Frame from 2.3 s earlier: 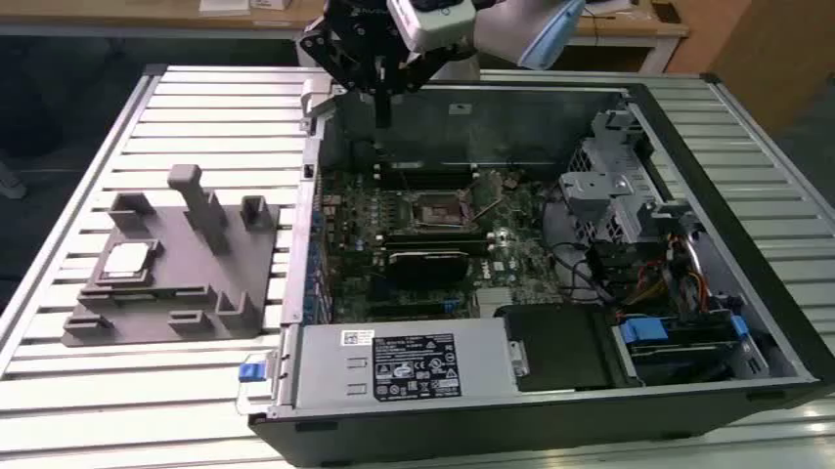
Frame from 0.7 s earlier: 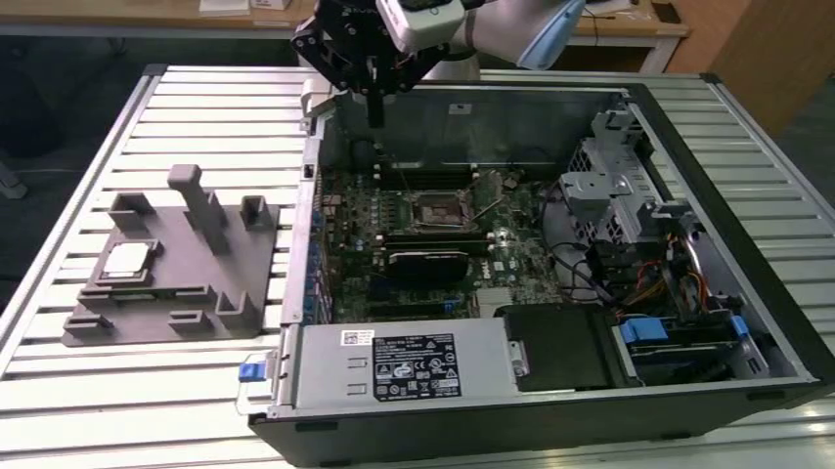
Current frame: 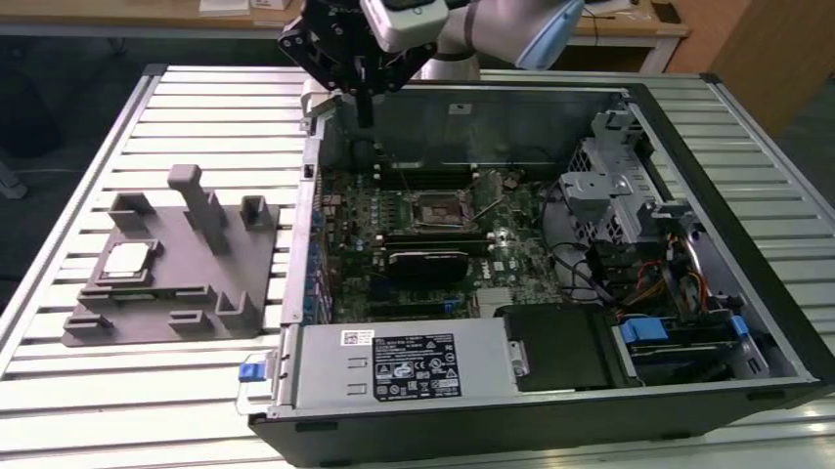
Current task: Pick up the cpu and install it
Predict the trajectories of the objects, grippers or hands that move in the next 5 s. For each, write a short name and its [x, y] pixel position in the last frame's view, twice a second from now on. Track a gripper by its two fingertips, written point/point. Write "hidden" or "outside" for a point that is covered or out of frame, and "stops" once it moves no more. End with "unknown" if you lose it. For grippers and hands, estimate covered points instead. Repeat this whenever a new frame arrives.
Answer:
gripper: [371, 137]/[371, 137] [363, 137]/[362, 137] [353, 137]/[352, 137] [342, 137]/[342, 137] [332, 138]/[331, 138] [321, 138]/[321, 138] [311, 138]/[310, 138] [300, 138]/[299, 138] [289, 138]/[289, 138] [278, 138]/[277, 138] [266, 138]/[266, 138]

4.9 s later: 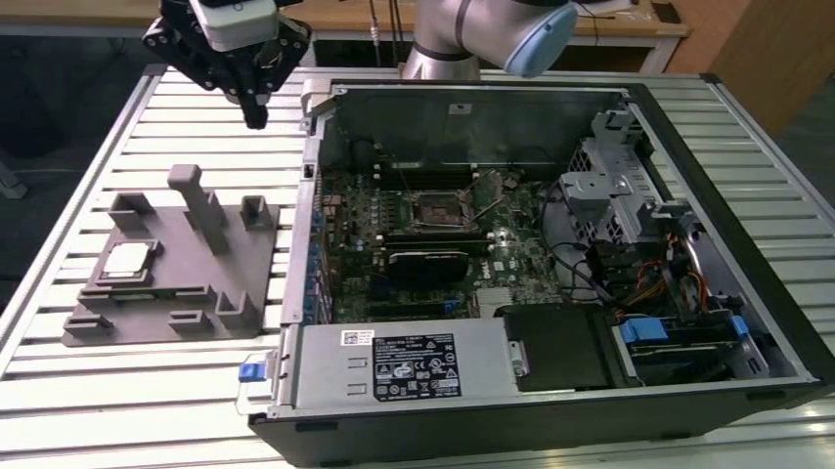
gripper: [269, 138]/[268, 138] [257, 139]/[256, 139] [243, 139]/[243, 139] [229, 139]/[229, 139] [214, 139]/[213, 139] [201, 140]/[201, 140] [191, 143]/[190, 143] [185, 148]/[185, 148] [183, 153]/[183, 153] [181, 157]/[180, 157] [176, 161]/[176, 161]

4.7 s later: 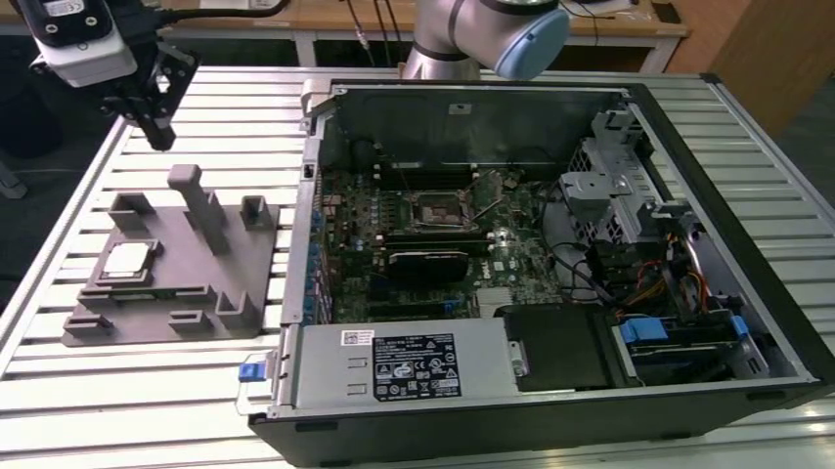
gripper: [179, 159]/[179, 159] [175, 162]/[174, 162] [170, 164]/[169, 164] [165, 167]/[164, 167] [160, 169]/[160, 169] [157, 172]/[157, 172] [155, 176]/[154, 176] [152, 179]/[151, 179] [151, 183]/[150, 183] [150, 188]/[149, 188] [147, 193]/[147, 193]

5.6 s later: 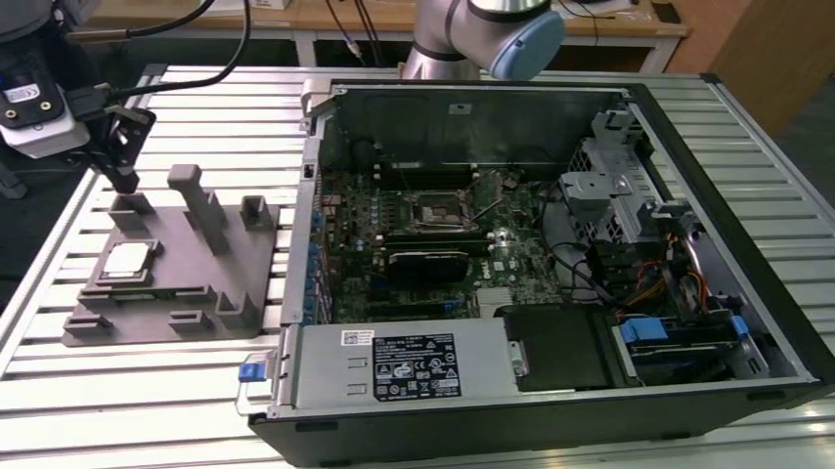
gripper: [144, 199]/[144, 199] [142, 202]/[142, 202] [141, 202]/[141, 202] [141, 202]/[140, 202] [141, 203]/[140, 203] [140, 206]/[139, 206] [140, 208]/[140, 208] [141, 211]/[141, 211] [142, 213]/[142, 213] stops

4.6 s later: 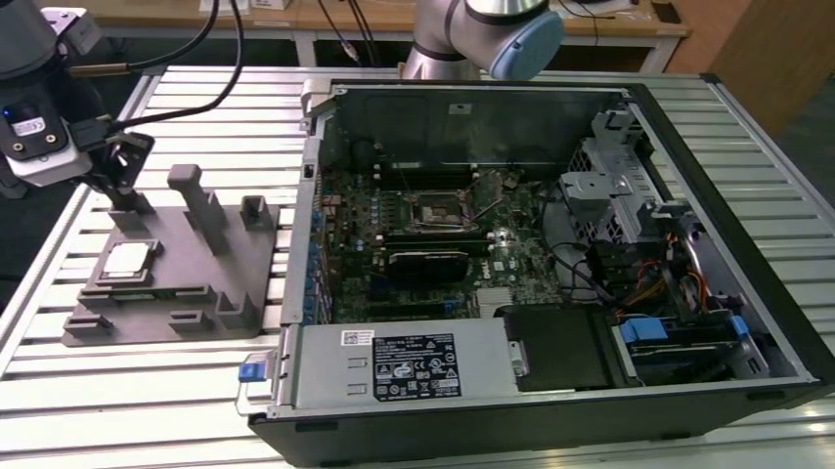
gripper: [144, 216]/[143, 216] [145, 218]/[145, 218] [147, 220]/[146, 220] [148, 223]/[148, 223] [149, 227]/[149, 227] [150, 231]/[150, 231] [151, 233]/[150, 233] [151, 235]/[151, 235] [151, 237]/[151, 237] stops

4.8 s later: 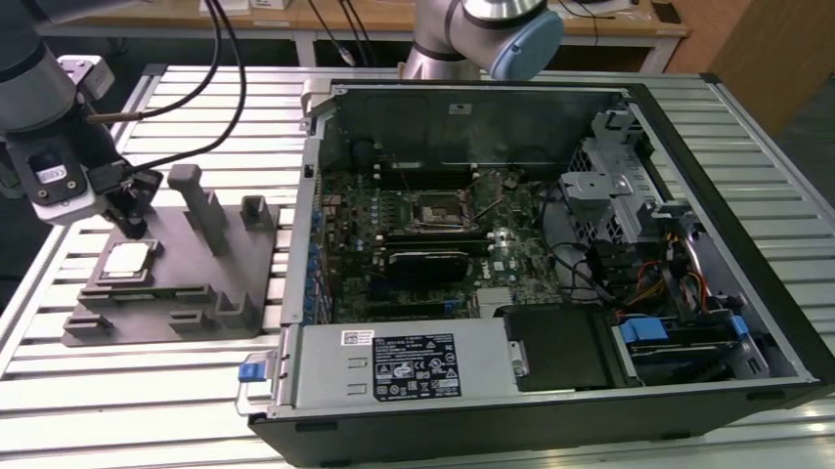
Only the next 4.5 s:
gripper: [152, 241]/[152, 241] [152, 244]/[151, 244] [150, 247]/[149, 247] [147, 250]/[146, 250] [143, 253]/[143, 253] [140, 257]/[140, 257] [140, 261]/[139, 261] stops

